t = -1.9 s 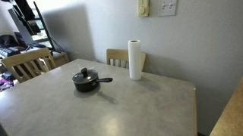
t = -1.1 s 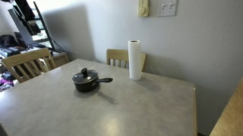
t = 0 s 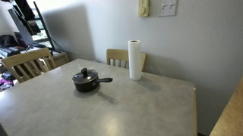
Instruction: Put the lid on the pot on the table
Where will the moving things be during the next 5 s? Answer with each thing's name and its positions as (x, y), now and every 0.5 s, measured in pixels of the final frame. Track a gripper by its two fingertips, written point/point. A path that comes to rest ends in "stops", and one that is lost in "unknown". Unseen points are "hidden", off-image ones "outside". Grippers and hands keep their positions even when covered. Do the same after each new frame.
gripper: (39, 32)/(35, 35) (54, 25)/(46, 28) (64, 33)/(50, 35) (66, 37)/(51, 40) (68, 41)/(52, 44) (75, 52)/(60, 56) (81, 60)/(66, 64) (80, 61)/(66, 65) (83, 70)/(69, 71) (89, 67)/(75, 68) (92, 72)/(79, 75)

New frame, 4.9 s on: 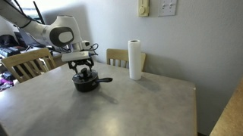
glass lid with black knob: (85, 76) (85, 76) (86, 76) (86, 76) (85, 76) (82, 72) (82, 69) (89, 74) (95, 80) (102, 88) (104, 104)
gripper: (91, 71)/(78, 73) (93, 72)/(81, 74) (91, 71)/(82, 73) (89, 71)/(84, 72) (88, 72)/(82, 73) (85, 67)/(80, 68) (85, 63)/(79, 65) (86, 65)/(80, 66) (95, 70)/(89, 72) (106, 81)/(99, 83) (109, 97)/(102, 98)

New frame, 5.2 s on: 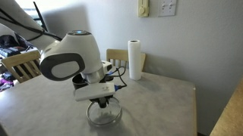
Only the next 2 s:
gripper: (108, 103)/(101, 104) (109, 105)/(102, 106) (113, 98)/(99, 101) (105, 79)/(87, 83) (86, 67)/(69, 67)

